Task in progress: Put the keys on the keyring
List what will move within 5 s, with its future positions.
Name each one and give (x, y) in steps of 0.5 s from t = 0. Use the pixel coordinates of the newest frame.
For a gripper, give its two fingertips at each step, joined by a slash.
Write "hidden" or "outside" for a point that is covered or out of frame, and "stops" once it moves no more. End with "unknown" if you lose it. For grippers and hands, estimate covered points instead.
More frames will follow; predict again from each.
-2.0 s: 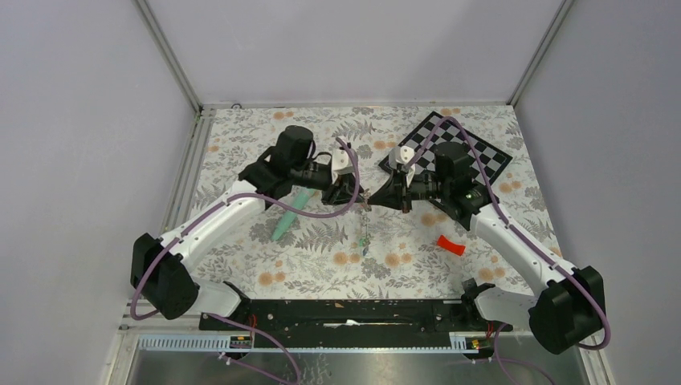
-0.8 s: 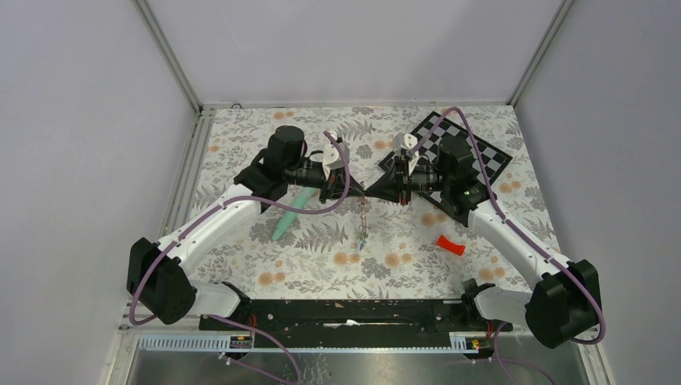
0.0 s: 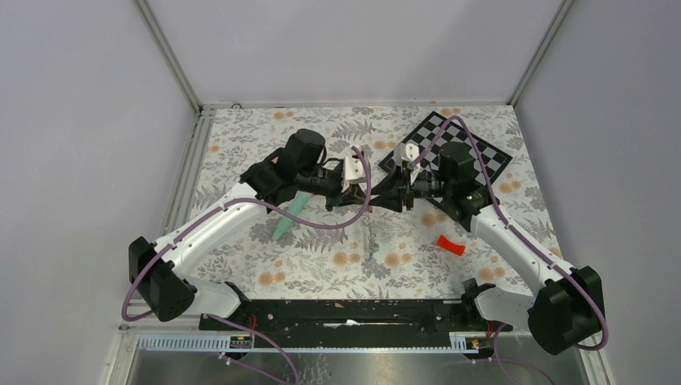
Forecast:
large metal keyring with tagged keys: (369, 225) (359, 222) (364, 218) (370, 218) (363, 208) (370, 217) (368, 215) (367, 213) (364, 221) (369, 217) (370, 217)
robot's right gripper: (368, 202)/(368, 193) (368, 200)/(368, 200) (366, 192)/(366, 192) (367, 191)/(367, 191) (368, 189)/(368, 189) (368, 186)/(368, 186) (369, 189)/(369, 189) (369, 193)/(369, 193) (370, 194)/(370, 194) (372, 203)/(373, 195) (373, 208)/(374, 195)

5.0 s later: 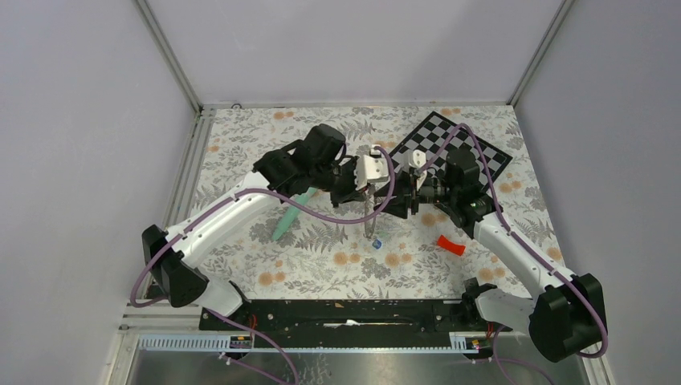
robot's left gripper: (365, 199)/(365, 199) (365, 202)/(365, 202) (363, 205)/(363, 206) (363, 205)/(363, 205) (366, 204)/(366, 204) (368, 204)/(368, 204) (368, 204)/(368, 204) (350, 183)/(352, 200) (361, 181)/(360, 196) (365, 193)/(364, 200) (366, 197)/(366, 197)
robot's right gripper: (373, 207)/(374, 195) (371, 203)/(371, 191) (370, 203)/(370, 194) (369, 204)/(369, 195) (370, 205)/(369, 198) (370, 203)/(369, 198) (369, 201)/(369, 201) (370, 193)/(370, 193) stops

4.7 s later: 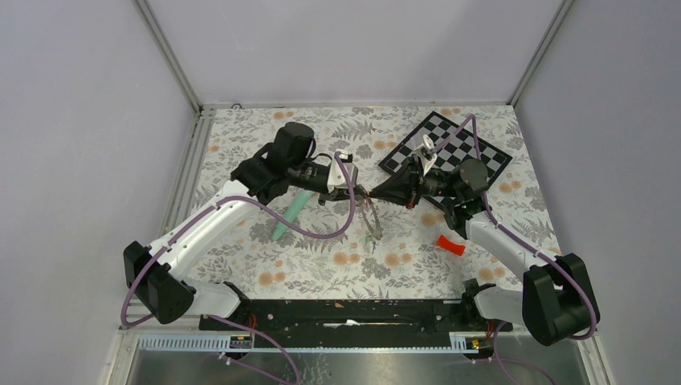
large metal keyring with tagged keys: (371, 217) (372, 213) (381, 210) (381, 206) (380, 206) (383, 210) (383, 212) (373, 215) (373, 223) stops
robot's left gripper: (366, 197)/(366, 198) (367, 194)/(367, 194) (373, 193)/(373, 194) (370, 185)/(371, 198) (366, 181)/(367, 191) (375, 188)/(375, 195) (378, 190)/(378, 191) (373, 193)/(373, 193) (372, 201)/(372, 201) stops
robot's right gripper: (370, 192)/(370, 192) (371, 186)/(371, 186) (372, 179)/(372, 179) (376, 174)/(376, 174) (378, 183)/(378, 183) (378, 185)/(378, 185) (378, 186)/(378, 186) (379, 193)/(380, 184) (379, 200)/(380, 188) (377, 206)/(377, 195) (376, 205)/(376, 199)

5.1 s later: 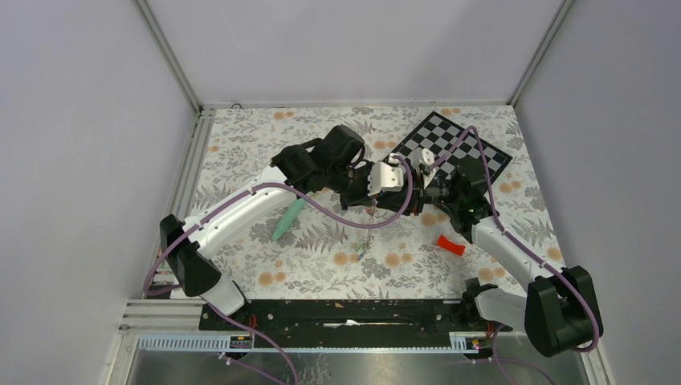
robot's left gripper: (373, 205)/(373, 205) (373, 203)/(373, 204) (362, 182)/(362, 199) (368, 186)/(367, 195) (369, 194)/(369, 197) (373, 198)/(373, 198) (374, 193)/(373, 202) (371, 190)/(370, 201) (374, 194)/(373, 200) (375, 198)/(375, 198) (370, 201)/(370, 201)

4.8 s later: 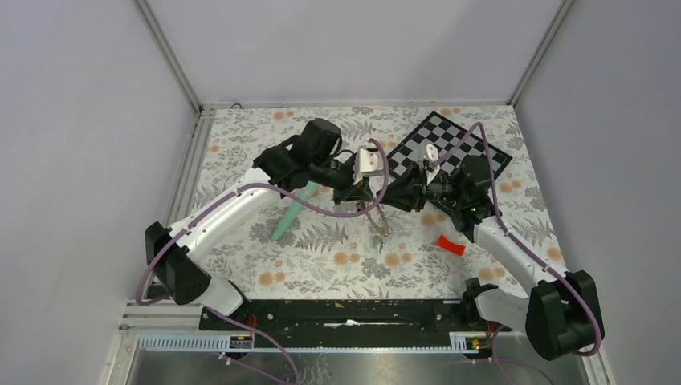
robot's left gripper: (373, 199)/(373, 199) (364, 200)/(364, 200) (369, 203)/(369, 204) (372, 208)/(372, 208) (372, 207)/(372, 208) (372, 207)/(372, 207) (360, 184)/(361, 196) (369, 191)/(368, 201) (371, 202)/(370, 206) (375, 206)/(375, 206) (377, 206)/(377, 206)

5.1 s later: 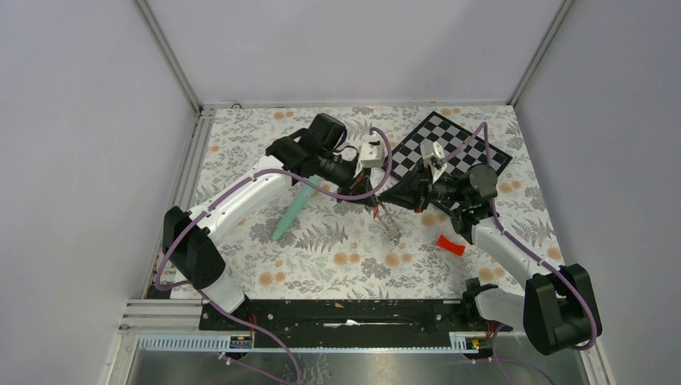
large metal keyring with tagged keys: (386, 220) (387, 217) (364, 216) (373, 218) (385, 219) (377, 217) (369, 221) (377, 219) stops
robot's left gripper: (377, 205)/(377, 205) (380, 200)/(380, 200) (382, 196)/(382, 196) (371, 191)/(370, 201) (368, 201)/(367, 214) (360, 181)/(361, 205) (367, 193)/(367, 215) (374, 200)/(373, 220) (381, 204)/(381, 215) (379, 208)/(379, 208) (375, 207)/(375, 208)

